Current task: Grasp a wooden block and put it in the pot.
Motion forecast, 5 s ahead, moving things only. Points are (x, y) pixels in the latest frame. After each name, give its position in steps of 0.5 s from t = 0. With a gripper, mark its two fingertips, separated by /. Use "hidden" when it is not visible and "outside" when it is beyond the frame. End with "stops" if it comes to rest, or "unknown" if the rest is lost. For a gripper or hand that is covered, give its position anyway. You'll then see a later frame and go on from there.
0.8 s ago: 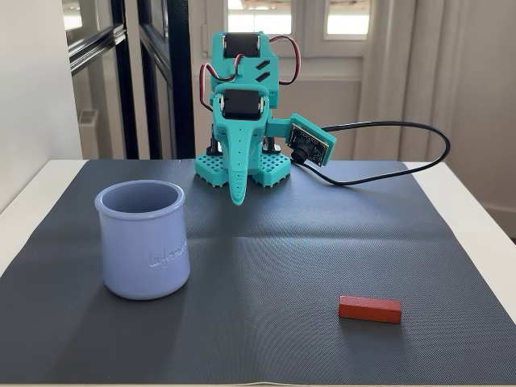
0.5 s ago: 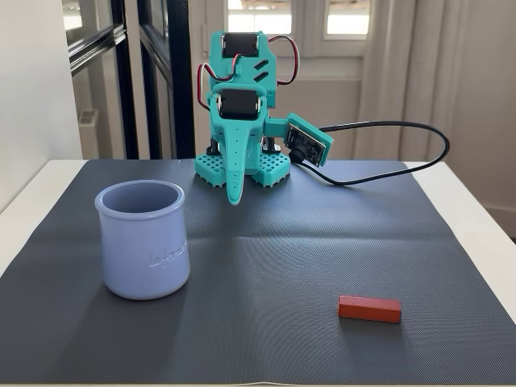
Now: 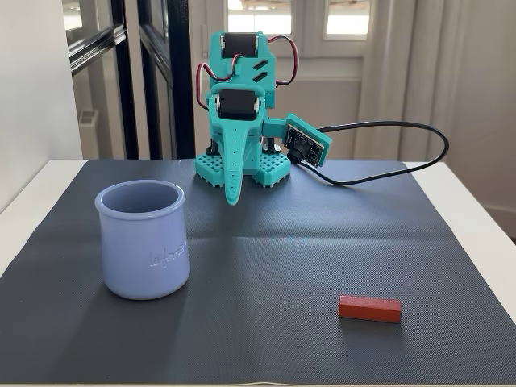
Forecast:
red wooden block: (369, 309) (369, 309) (369, 309) (369, 309) (369, 309) (369, 309) (369, 309) (369, 309) (374, 297) (347, 242) (198, 177)
gripper: (232, 201)/(232, 201) (232, 201)/(232, 201) (243, 189)/(243, 189) (310, 209)/(310, 209) (355, 250)/(355, 250) (369, 277)/(365, 282) (381, 298)/(375, 310) (379, 302)/(368, 316) (377, 299)/(374, 303) (351, 243)/(346, 244) (202, 182)/(194, 180)

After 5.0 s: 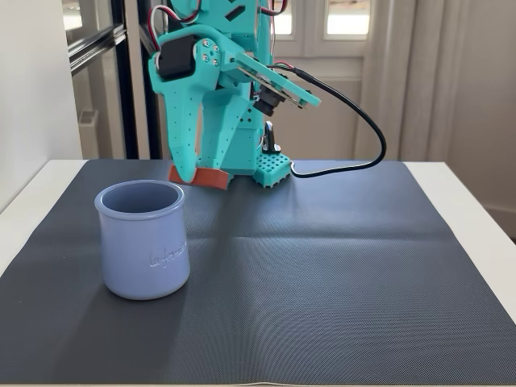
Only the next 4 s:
red wooden block: (198, 177) (141, 166) hidden hidden hidden hidden hidden hidden hidden
gripper: (202, 182)/(194, 180) (148, 172)/(139, 170) (150, 176)/(126, 171) (176, 146)/(175, 145) (230, 104)/(230, 104) (239, 149)/(239, 149) (232, 184)/(232, 184) (233, 200)/(233, 200) (233, 200)/(233, 200)

